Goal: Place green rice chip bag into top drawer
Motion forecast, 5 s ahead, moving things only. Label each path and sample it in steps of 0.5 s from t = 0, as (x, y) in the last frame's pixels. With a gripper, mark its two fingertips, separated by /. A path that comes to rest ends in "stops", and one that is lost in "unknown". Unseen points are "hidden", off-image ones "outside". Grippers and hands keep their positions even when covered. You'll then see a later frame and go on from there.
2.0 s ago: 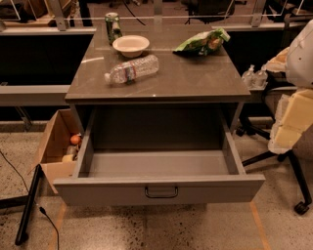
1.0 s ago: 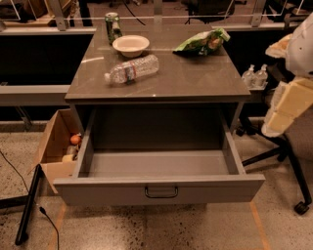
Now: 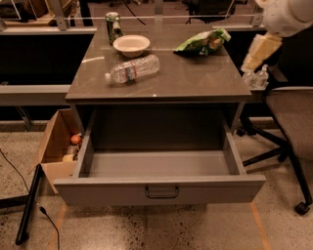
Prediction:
robot gripper: (245, 70)/(250, 0) (233, 65)/(239, 0) (230, 66)/(237, 0) (227, 64)/(233, 0) (224, 62)/(230, 0) (217, 61)/(222, 0) (210, 60)/(213, 0) (202, 57)/(205, 1) (197, 53)/(200, 4) (194, 43)/(194, 21) (190, 40)/(190, 29)

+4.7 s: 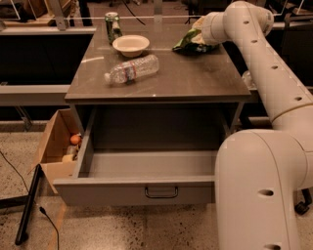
green rice chip bag: (200, 41) (198, 42) (200, 43) (206, 46) (210, 54) (208, 57) (204, 63) (196, 74) (187, 88) (181, 102) (177, 121)
robot gripper: (192, 40)/(193, 26) (190, 39)/(189, 30) (193, 39)/(192, 31) (200, 40)/(199, 32) (207, 45)/(206, 38) (205, 51)/(204, 43) (202, 59)/(201, 50) (197, 70)/(196, 61) (189, 86)/(188, 75) (182, 99)/(181, 87) (178, 106)/(177, 95)

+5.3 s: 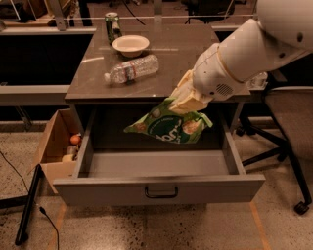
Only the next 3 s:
green rice chip bag: (171, 123) (166, 130) (164, 135) (165, 141) (161, 151) (156, 162) (154, 166)
robot gripper: (170, 109)/(170, 97) (165, 116)/(166, 105) (162, 123)/(163, 112) (161, 130)/(161, 120) (165, 141)/(164, 114) (171, 153)/(169, 99) (184, 147)/(190, 86)

